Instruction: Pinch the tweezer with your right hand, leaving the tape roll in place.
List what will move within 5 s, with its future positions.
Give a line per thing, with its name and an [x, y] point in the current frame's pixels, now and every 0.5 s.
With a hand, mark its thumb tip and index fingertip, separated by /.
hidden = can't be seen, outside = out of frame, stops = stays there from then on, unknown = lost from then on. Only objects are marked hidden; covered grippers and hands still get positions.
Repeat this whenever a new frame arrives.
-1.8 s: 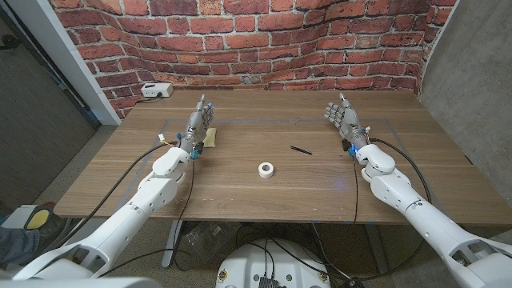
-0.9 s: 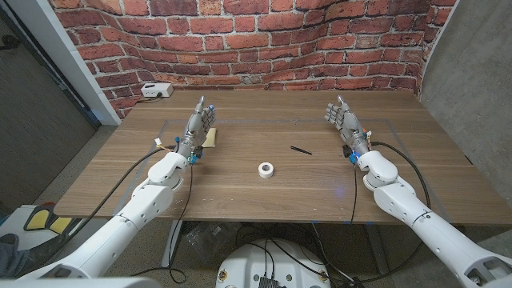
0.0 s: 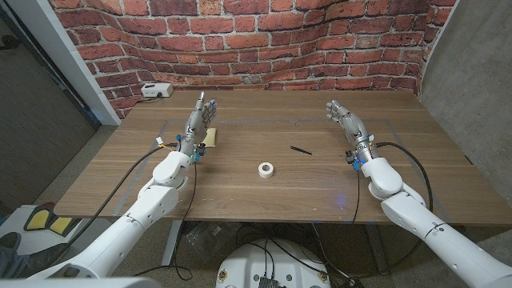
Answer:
left robot hand: [203, 92]/[213, 101] [203, 92]/[213, 100] [204, 93]/[214, 100] [204, 93]/[214, 101] [203, 94]/[213, 101] [201, 95]/[212, 103] [204, 98]/[213, 104] [210, 102]/[215, 104] stops
right robot hand: [334, 101]/[328, 104] [324, 107]/[325, 105] [316, 114]/[322, 105] [311, 122]/[318, 108] [306, 128]/[313, 112] [301, 134]/[307, 119] [298, 140]/[304, 127] [296, 144]/[302, 134] [294, 146]/[301, 138] stops

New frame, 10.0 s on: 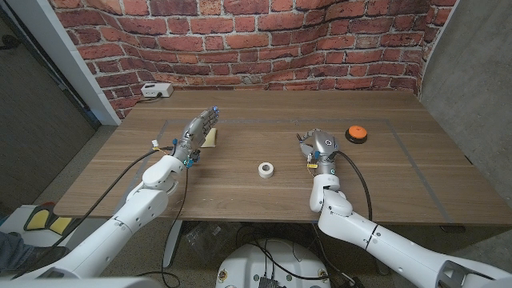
black tweezers: [302, 142] [304, 140] [305, 137] [305, 132] [306, 128] stops
right robot hand: [300, 142]/[302, 139] [301, 140]/[304, 137] [303, 136]/[305, 134] [304, 131]/[306, 128] [305, 126]/[307, 124] [306, 124]/[308, 122] stops

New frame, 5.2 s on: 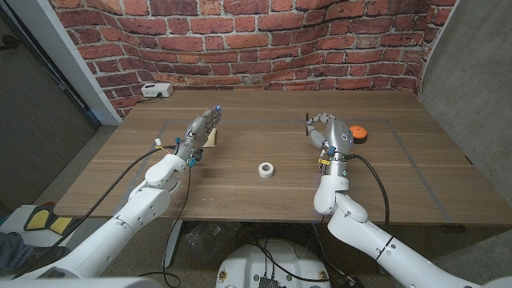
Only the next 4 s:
black tweezers: [307, 124] [308, 124] [290, 148] stops
right robot hand: [308, 123]/[310, 121] [309, 123]/[310, 121] [309, 125]/[310, 122] [309, 126]/[310, 125] [307, 123]/[312, 117] [306, 117]/[311, 113] [313, 109]/[315, 109] [322, 101]/[319, 105] [331, 93]/[323, 100]

